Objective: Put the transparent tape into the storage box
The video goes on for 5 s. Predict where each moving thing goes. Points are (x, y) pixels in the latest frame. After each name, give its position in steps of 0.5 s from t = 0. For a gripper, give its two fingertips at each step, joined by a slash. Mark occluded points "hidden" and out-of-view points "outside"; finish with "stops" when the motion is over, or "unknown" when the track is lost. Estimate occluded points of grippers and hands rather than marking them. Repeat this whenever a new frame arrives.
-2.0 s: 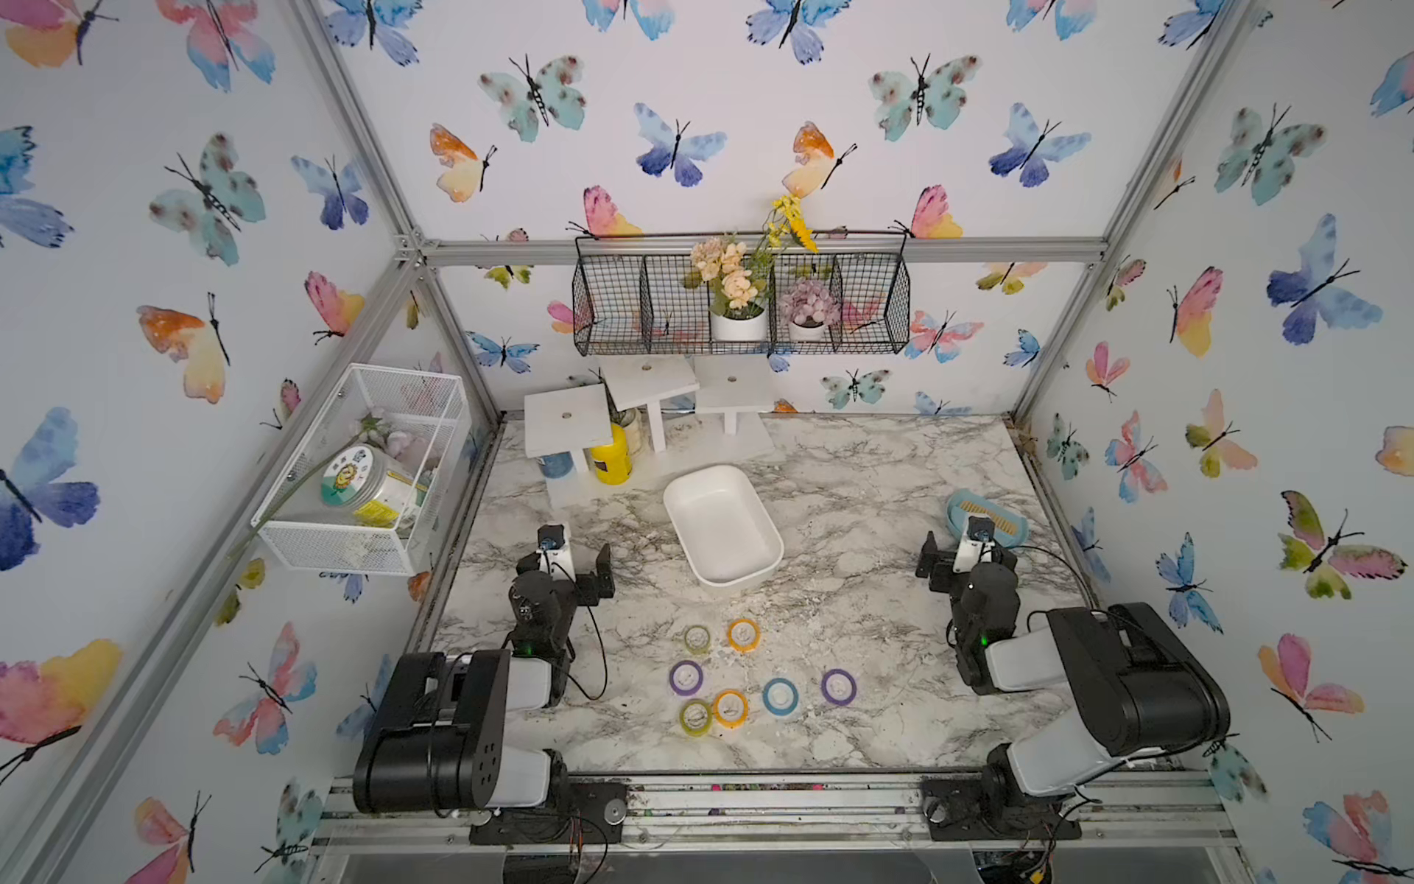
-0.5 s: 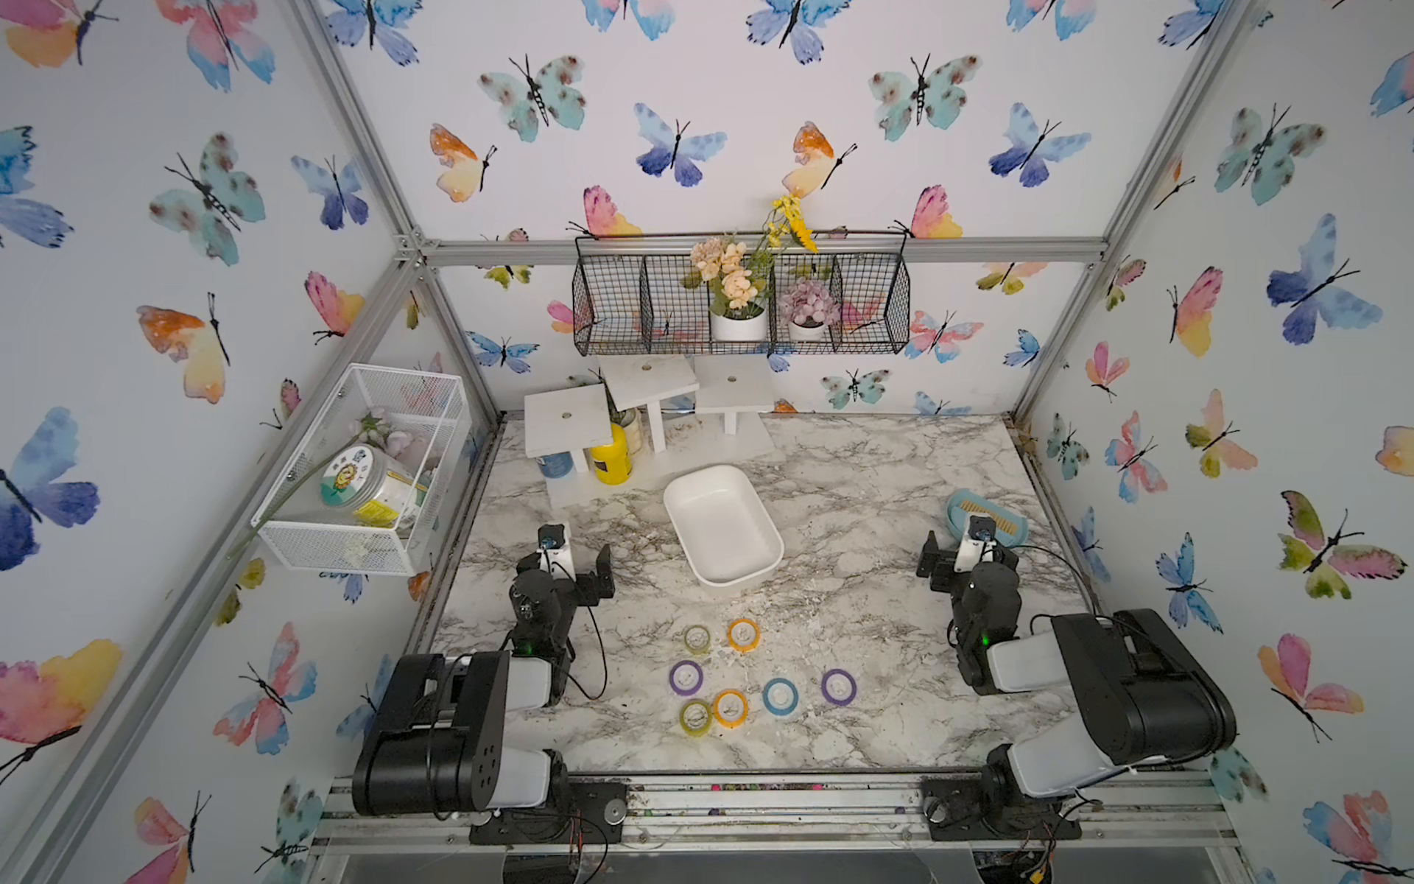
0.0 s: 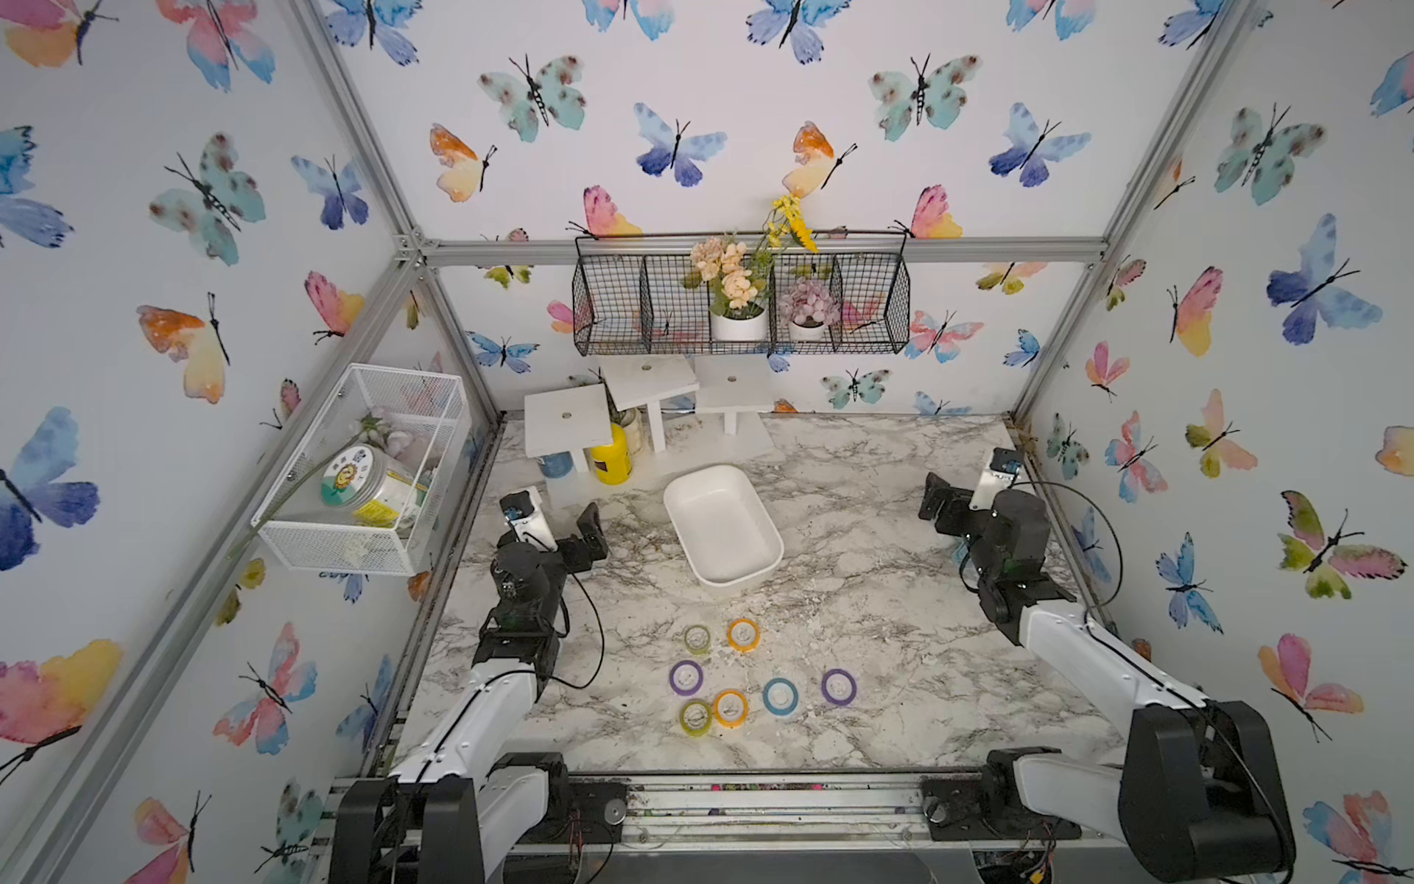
white storage box: (722, 526) (722, 526) (722, 526) (722, 526) (730, 528) (748, 533) (753, 544) (753, 550) stops
left gripper: (530, 508)/(594, 502) (582, 521)/(637, 524) (620, 536)/(671, 547) (619, 535)/(669, 544) (620, 536)/(670, 545) (622, 538)/(673, 549) (628, 539)/(678, 552) (632, 539)/(682, 554) (657, 539)/(703, 557) (677, 539)/(721, 561) (684, 545)/(727, 568)
right gripper: (928, 473)/(992, 473) (836, 515)/(885, 502) (772, 551)/(810, 531) (764, 557)/(789, 540) (781, 552)/(793, 541) (805, 538)/(815, 530) (810, 530)/(818, 523) (803, 532)/(819, 518) (823, 518)/(849, 494) (783, 593)/(814, 565) (745, 629)/(773, 600)

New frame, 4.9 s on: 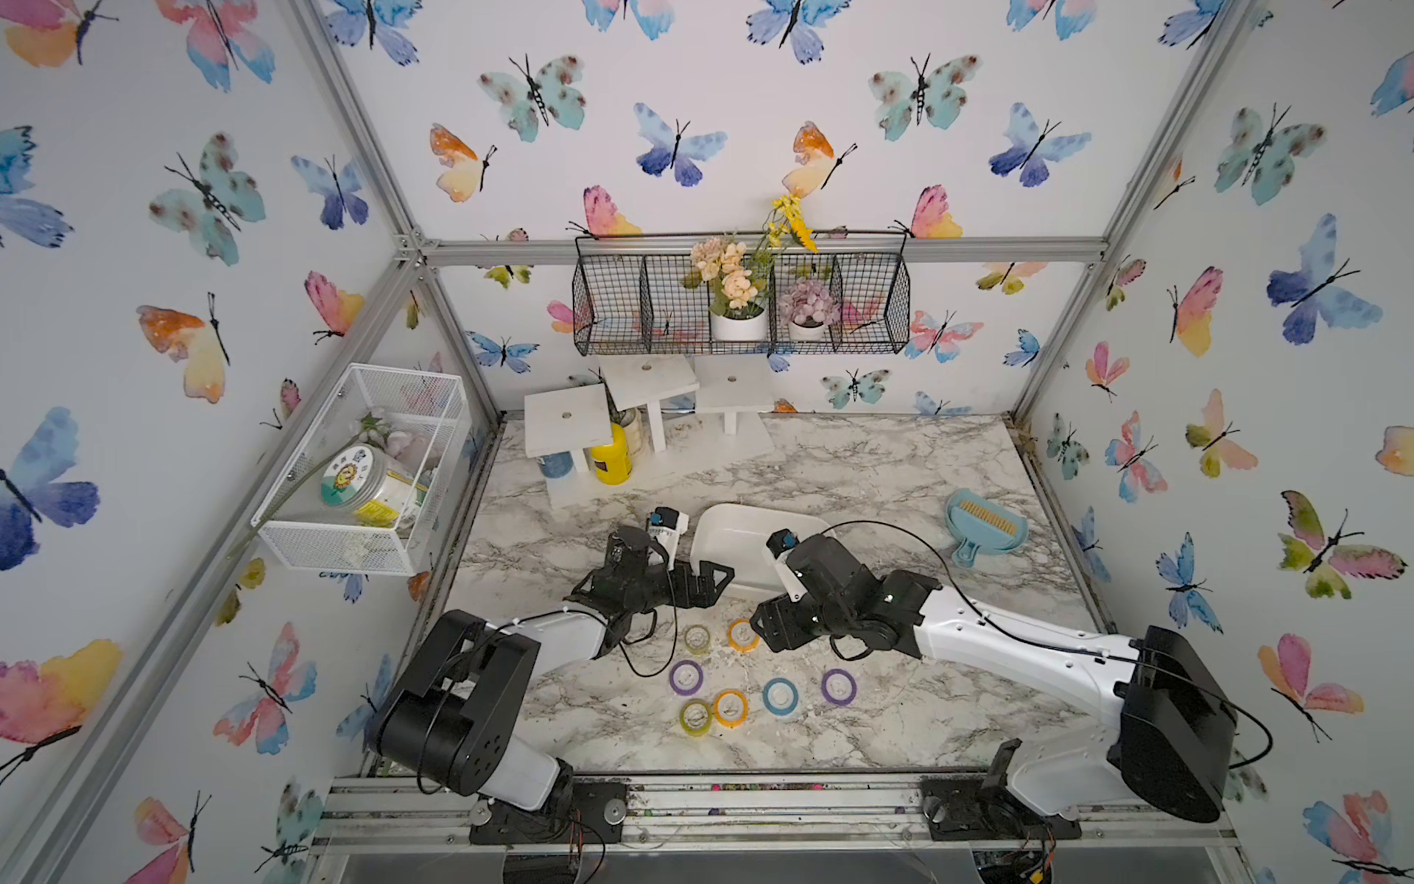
small transparent tape roll: (696, 639) (696, 639) hidden hidden hidden hidden hidden hidden hidden hidden (731, 548)
left gripper: (692, 546)/(734, 570) (632, 539)/(683, 555) (592, 539)/(645, 546) stops
right gripper: (751, 625)/(780, 597) (703, 650)/(727, 623) (683, 652)/(703, 628) (687, 652)/(698, 636) (690, 645)/(697, 636) (701, 613)/(708, 604) (740, 548)/(747, 539) (727, 557)/(734, 548) (722, 555)/(740, 537) (718, 612)/(739, 590) (721, 650)/(742, 627)

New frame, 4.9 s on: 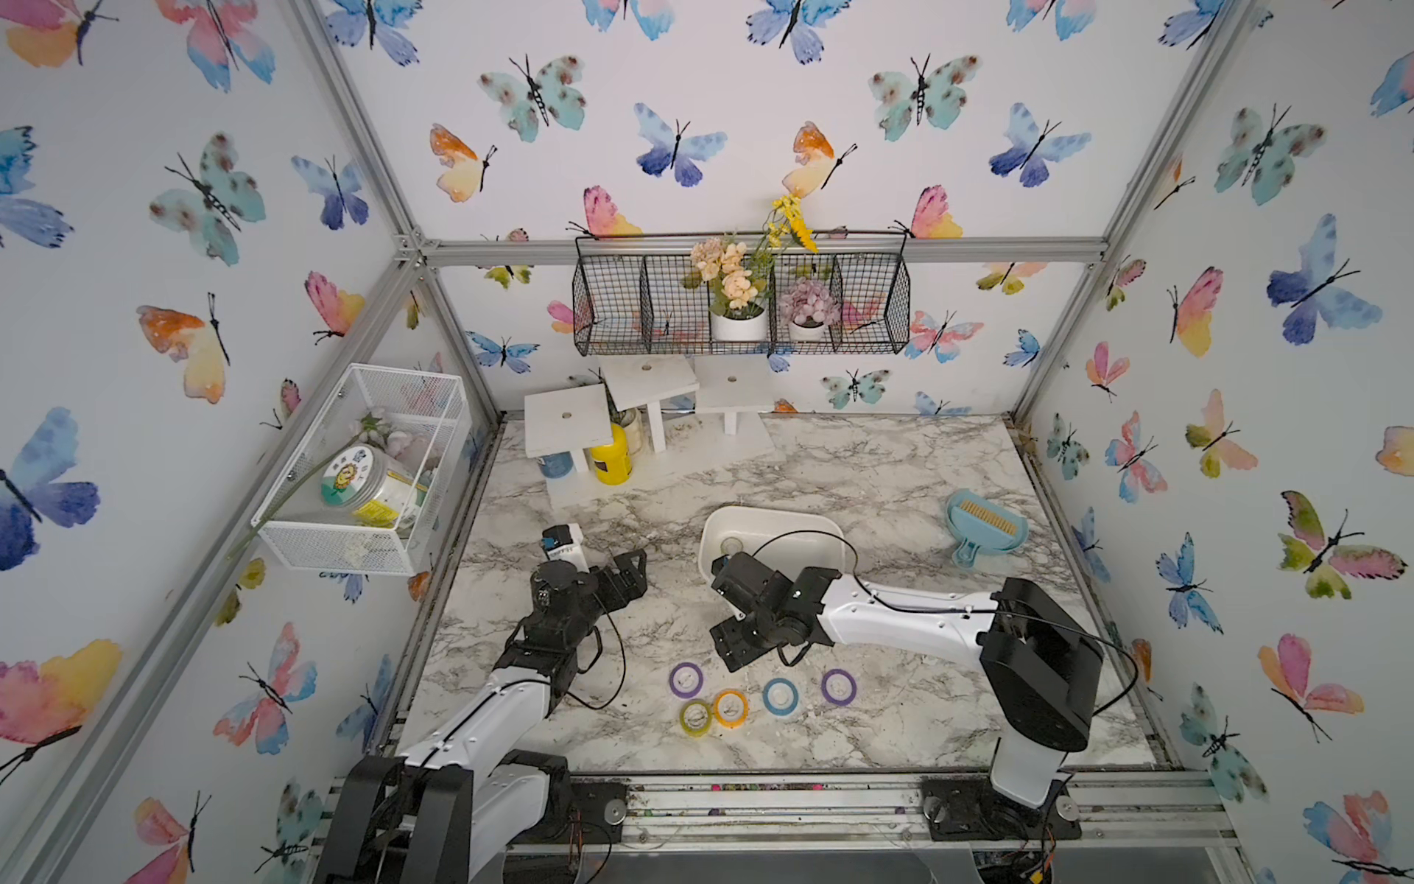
left gripper: (592, 544)/(643, 550) (592, 544)/(643, 550) (592, 544)/(643, 550) (592, 544)/(643, 550) (592, 544)/(643, 550) (592, 544)/(643, 550) (592, 544)/(643, 550) (592, 544)/(643, 550) (591, 542)/(643, 549) (590, 539)/(643, 546) (619, 570)/(672, 581)
right gripper: (720, 650)/(742, 625) (724, 653)/(742, 632) (725, 650)/(740, 634) (729, 645)/(736, 636) (729, 645)/(736, 636) (727, 616)/(734, 607) (751, 561)/(757, 553) (755, 555)/(763, 546) (752, 557)/(764, 544) (762, 541)/(783, 517) (824, 564)/(867, 550)

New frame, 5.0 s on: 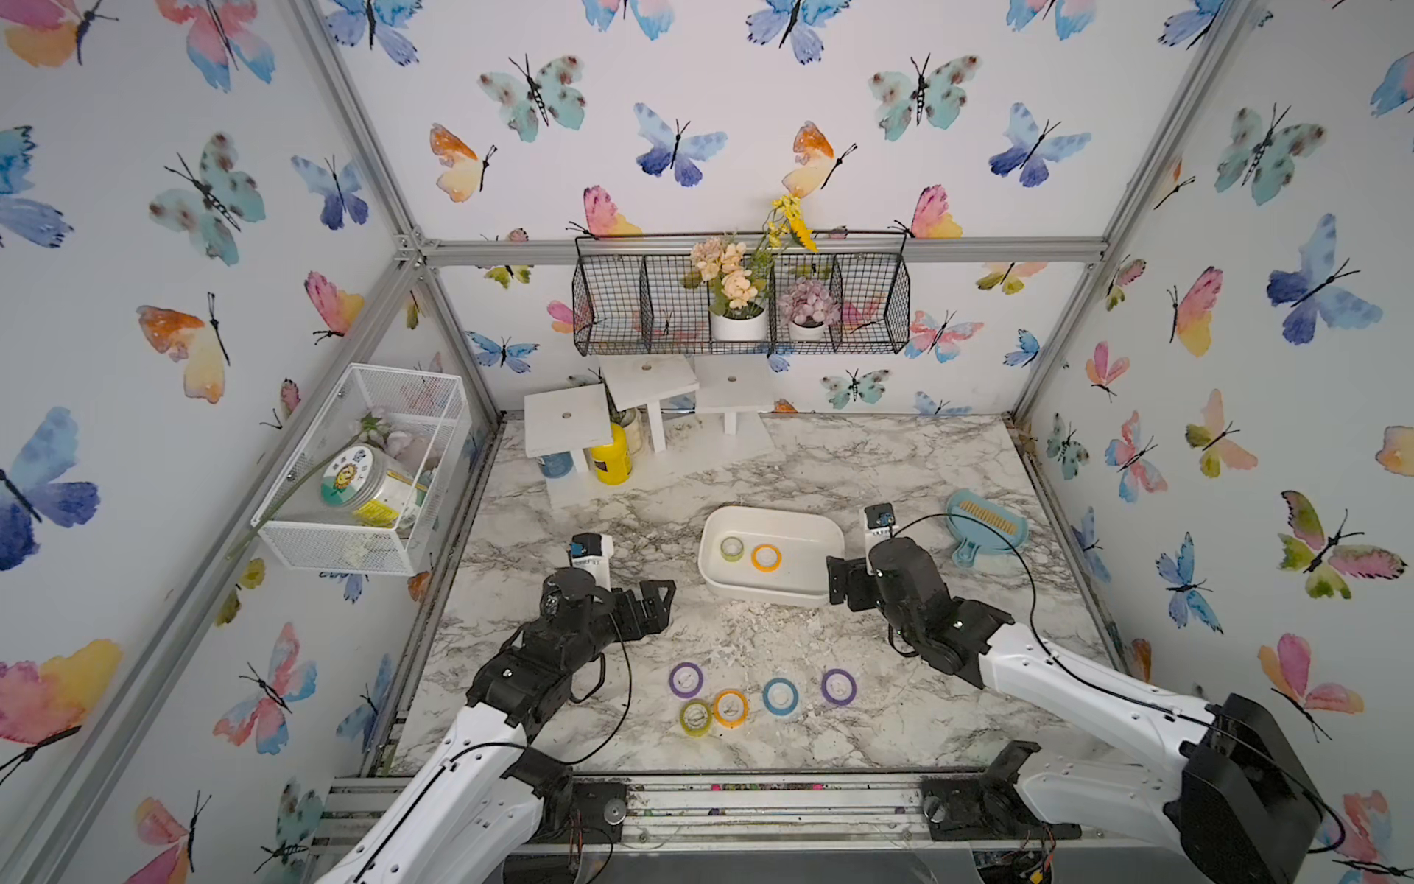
yellow tape roll: (696, 716) (696, 716) hidden hidden hidden hidden hidden hidden hidden hidden (798, 557)
left gripper: (621, 572)/(674, 583) (674, 636)/(716, 661) (692, 695)/(719, 728) (694, 702)/(714, 733) (698, 712)/(709, 728) (709, 709)/(715, 718) (745, 647)/(752, 656) (782, 577)/(788, 586) (797, 559)/(804, 567) (796, 549)/(816, 564) (793, 525)/(827, 546)
right gripper: (828, 566)/(873, 552) (868, 546)/(921, 546) (873, 544)/(926, 546) (873, 544)/(926, 546) (873, 545)/(926, 546) (873, 546)/(926, 546) (876, 544)/(929, 546) (888, 544)/(941, 548) stops

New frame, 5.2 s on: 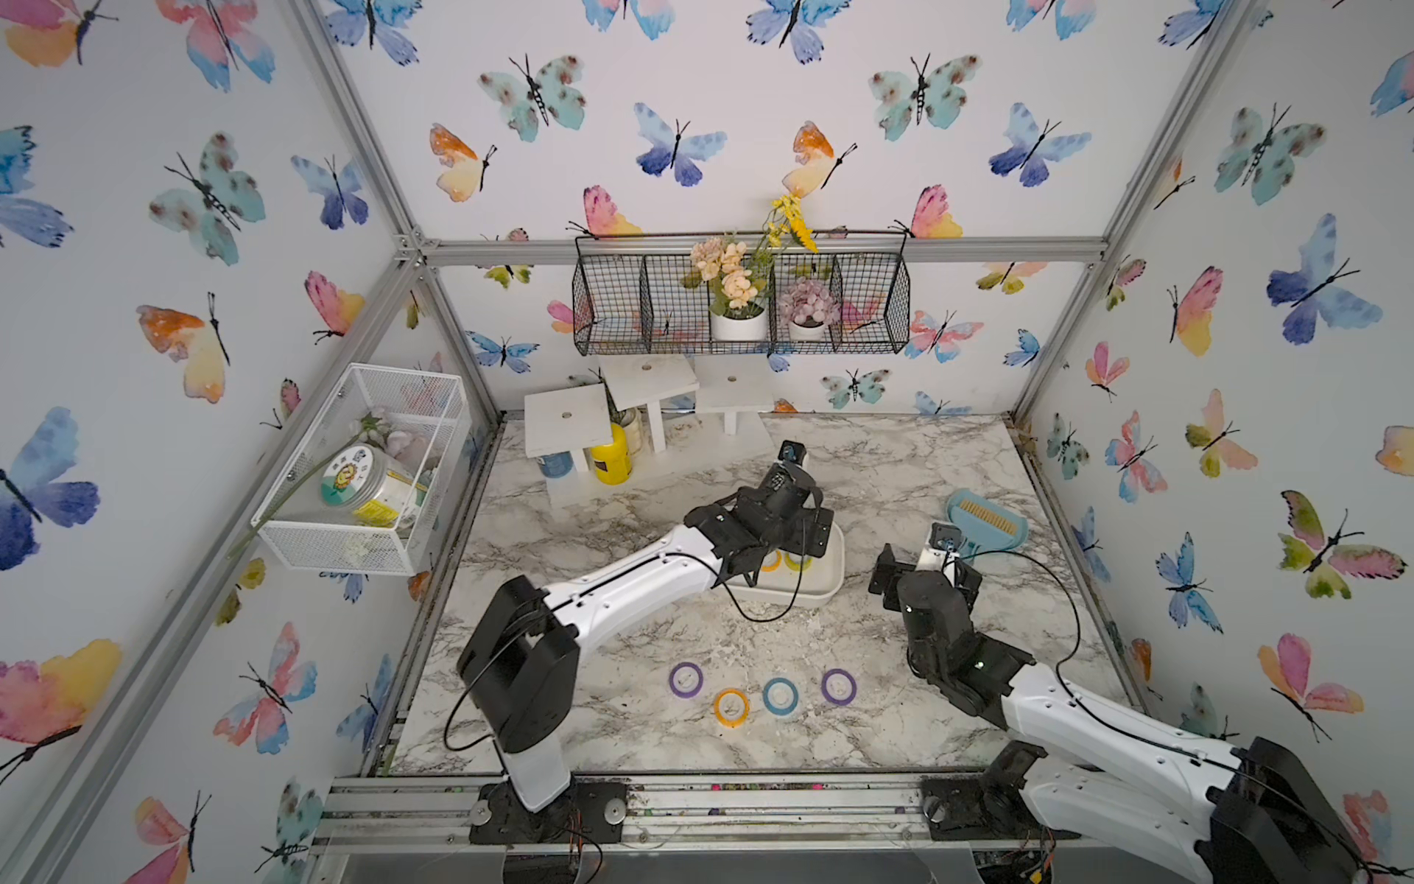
left gripper: (793, 508)/(831, 530) (719, 543)/(761, 569) (681, 606)/(722, 630) (677, 642)/(716, 665) (684, 661)/(716, 684) (691, 673)/(708, 686) (695, 676)/(704, 684) (697, 675)/(704, 681) (720, 631)/(727, 638) (746, 575)/(753, 582) (743, 567)/(749, 574)
right gripper: (886, 544)/(939, 548) (865, 553)/(916, 550) stops

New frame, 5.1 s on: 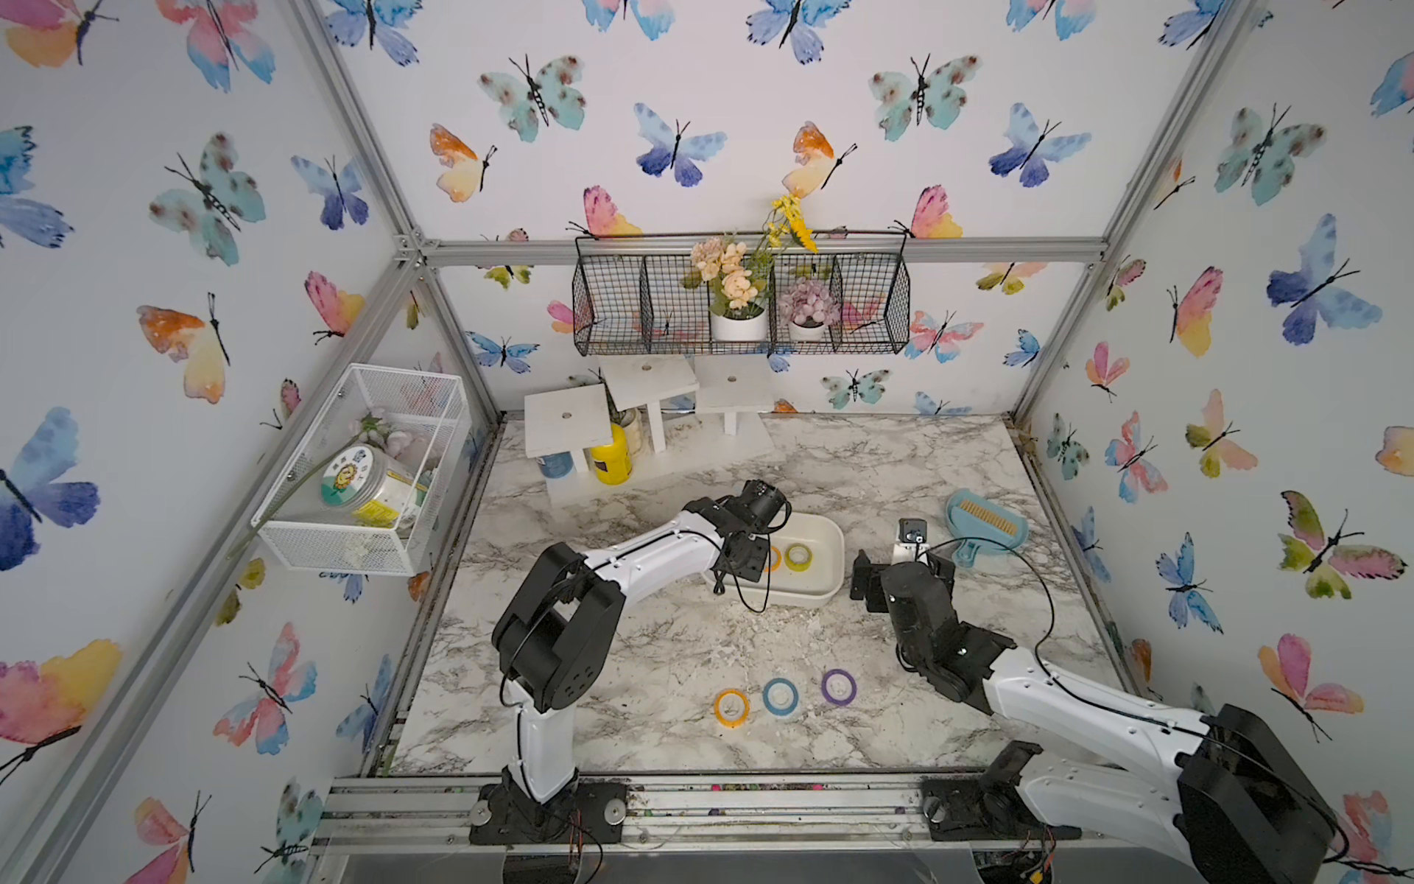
left gripper: (742, 566)/(749, 572) (736, 570)/(751, 581) (715, 549)/(750, 566) (681, 530)/(727, 550) (632, 568)/(681, 583) stops
right gripper: (859, 550)/(910, 546) (859, 550)/(910, 546) (840, 566)/(887, 555) (804, 594)/(844, 572) (815, 659)/(846, 634) (815, 687)/(844, 663) (820, 691)/(840, 673) (822, 693)/(834, 681) (824, 693)/(831, 684) (822, 682)/(828, 673) (813, 648)/(820, 639)

